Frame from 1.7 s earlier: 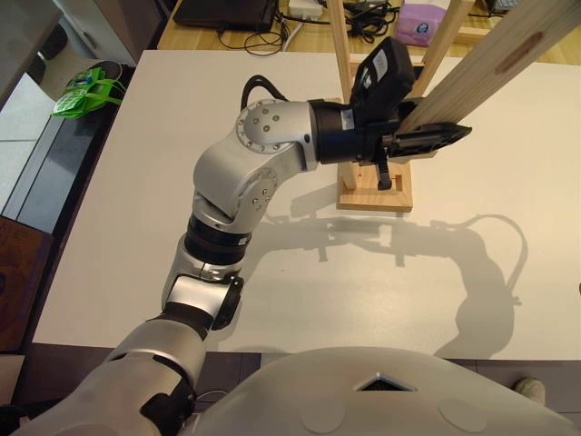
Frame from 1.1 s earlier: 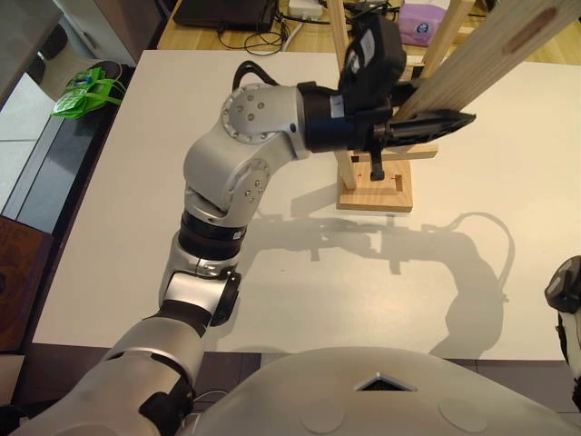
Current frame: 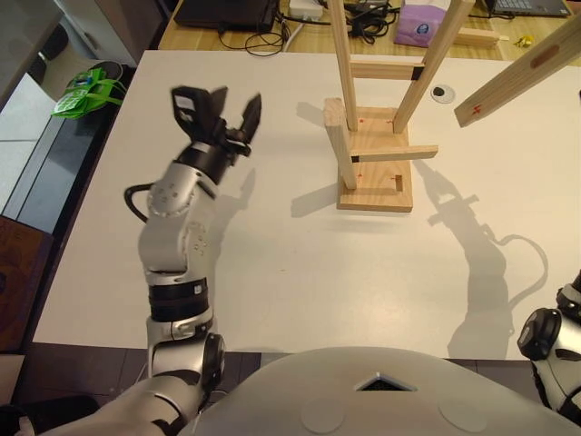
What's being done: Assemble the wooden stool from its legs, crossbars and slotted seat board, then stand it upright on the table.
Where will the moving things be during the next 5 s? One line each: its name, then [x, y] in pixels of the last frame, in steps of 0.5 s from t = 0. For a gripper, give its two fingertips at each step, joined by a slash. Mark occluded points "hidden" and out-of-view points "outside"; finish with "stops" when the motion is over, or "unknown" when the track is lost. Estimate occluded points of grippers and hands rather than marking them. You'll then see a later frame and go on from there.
wooden stool leg: [531, 69] [519, 88] [507, 107] [499, 122] [501, 120] [492, 119] [483, 119] [475, 120] [472, 120] [473, 117] [474, 115]
wooden stool frame with slotted seat: [381, 123] [384, 123] [386, 123] [390, 123] [397, 123] [394, 125] [387, 126] [382, 128] stops
left gripper: [260, 93]/[227, 86] [300, 133]/[268, 123] [340, 173]/[309, 159] [372, 204]/[341, 187] [370, 196]/[338, 181] [371, 192]/[339, 177] [371, 189]/[339, 174] stops
right gripper: outside outside outside [515, 95]/[532, 102] [514, 95]/[531, 102] [499, 93]/[517, 98] [486, 94]/[505, 98] [475, 98]/[494, 100] [468, 103]/[489, 104] [463, 110]/[491, 110] [469, 98]/[502, 98]

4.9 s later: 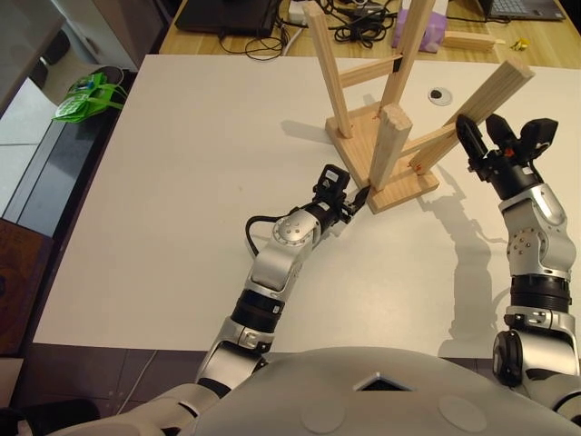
left gripper: [370, 185]/[339, 171] [371, 188]/[339, 174] [371, 189]/[340, 175] [371, 189]/[340, 175] [372, 190]/[340, 175] [372, 190]/[340, 175] [371, 189]/[339, 175] [370, 189]/[339, 174] [369, 188]/[337, 173] [355, 173]/[313, 163] [384, 196]/[348, 176]
right gripper: [459, 114]/[492, 114] [505, 33]/[544, 33] [516, 0]/[559, 0] [481, 0]/[530, 0] [447, 39]/[485, 39] [424, 104]/[439, 105] [419, 93]/[430, 93] [423, 95]/[433, 96] [458, 66]/[468, 68] [433, 208]/[447, 188] [432, 202]/[449, 183]

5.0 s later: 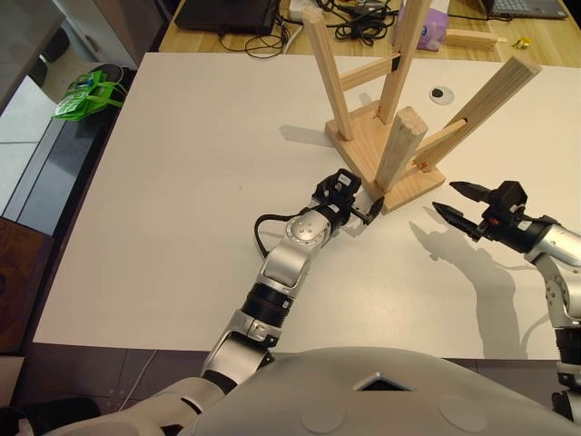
wooden stool leg: [479, 112] [479, 112] [491, 98] [496, 93] [496, 93] [493, 95] [479, 107] [470, 114] stops
wooden stool frame with slotted seat: [383, 124] [383, 124] [392, 123] [395, 123] [395, 123] [394, 127] [392, 148] [390, 161] stops
left gripper: [384, 196]/[348, 176] [414, 201]/[378, 173] [440, 199]/[406, 161] [428, 199]/[394, 161] [392, 198]/[355, 168] [357, 200]/[319, 176] [331, 207]/[294, 183] [319, 215]/[283, 191] [327, 219]/[293, 195] [329, 216]/[301, 194] [323, 209]/[307, 196]
right gripper: [432, 202]/[449, 183] [466, 153]/[490, 136] [466, 170]/[488, 152] [452, 177]/[473, 161] [428, 178]/[449, 164] [410, 183]/[431, 170] [418, 206]/[433, 186] [437, 231]/[446, 203] [461, 249]/[466, 215] [459, 249]/[467, 218] [452, 239]/[457, 221]

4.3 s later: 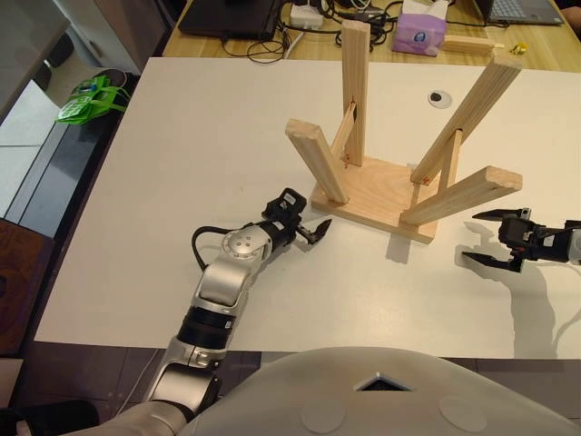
wooden stool leg: [468, 116] [469, 116] [469, 115] [470, 114] [471, 113] [473, 111] [473, 111] [473, 112] [467, 108] [458, 103] [453, 106]
wooden stool frame with slotted seat: [390, 162] [392, 161] [393, 161] [396, 161] [400, 161] [404, 162] [406, 163] [404, 163] [398, 158] [394, 146] [397, 135]
left gripper: [331, 219]/[299, 193] [325, 212]/[304, 195] [319, 205]/[310, 197] [319, 204]/[314, 200] [322, 208]/[318, 204] [325, 213]/[322, 208] [327, 214]/[323, 210] [325, 214]/[322, 209] [319, 211]/[316, 207] [313, 204]/[310, 199] [311, 192]/[308, 187]
right gripper: [461, 253]/[471, 216] [455, 243]/[461, 220] [448, 234]/[451, 224] [448, 230]/[448, 225] [451, 230]/[452, 225] [454, 230]/[455, 225] [454, 231]/[455, 227] [452, 233]/[453, 228] [448, 231]/[448, 226] [447, 225]/[448, 220] [453, 219]/[455, 214]

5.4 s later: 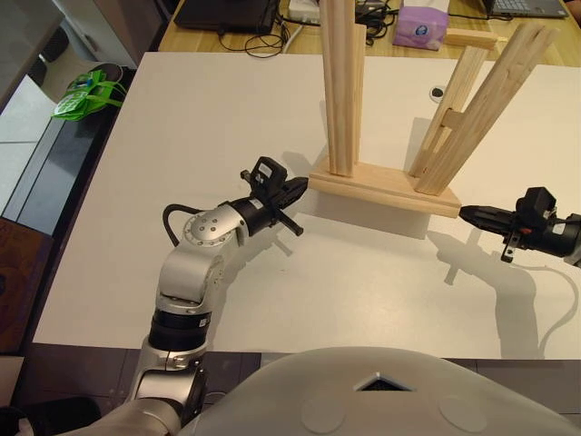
wooden stool leg: [448, 109] [444, 118] [439, 127] [434, 136] [434, 136] [435, 137] [437, 137] [438, 137] [437, 140] stops
wooden stool frame with slotted seat: [399, 125] [399, 130] [398, 134] [397, 138] [397, 138] [398, 139] [401, 140] [403, 141] [401, 144] stops
left gripper: [310, 182]/[306, 177] [310, 175]/[307, 170] [311, 168]/[308, 164] [311, 162]/[309, 157] [300, 175]/[297, 171] [304, 183]/[300, 179] [318, 186]/[314, 181] [322, 188]/[318, 183] [321, 188]/[317, 183] [312, 192]/[309, 187] [315, 198]/[311, 194]
right gripper: [458, 214]/[460, 209] [461, 208]/[463, 203] [463, 202]/[466, 197] [466, 196]/[468, 192] [457, 220]/[459, 215] [449, 226]/[451, 221] [442, 220]/[444, 215] [444, 217]/[446, 213] [442, 220]/[444, 215] stops

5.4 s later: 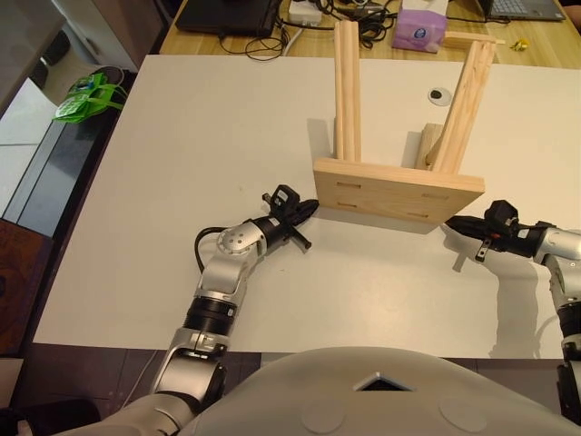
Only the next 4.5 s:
wooden stool leg: [433, 145] [431, 144] [433, 139] [437, 134] hidden [437, 142] [442, 139] [452, 145] [462, 153] [472, 162]
wooden stool frame with slotted seat: [399, 150] [401, 142] [404, 129] [407, 115] [412, 97] [416, 78] [418, 70] [423, 77] [428, 88] [433, 98]
left gripper: [320, 203]/[316, 200] [316, 202]/[313, 198] [313, 185]/[310, 181] [310, 164]/[307, 160] [308, 143]/[305, 138] [306, 122]/[304, 118] [305, 101]/[302, 96] [285, 115]/[281, 111] [261, 138]/[253, 136] [236, 161]/[226, 161]
right gripper: [445, 223]/[447, 219] [453, 215]/[455, 211] [460, 203]/[463, 198] [467, 190]/[470, 184] [478, 171]/[481, 165] [491, 152]/[494, 146] [504, 133]/[507, 126] [506, 144]/[511, 139] [505, 163]/[513, 160] [504, 182]/[514, 181]

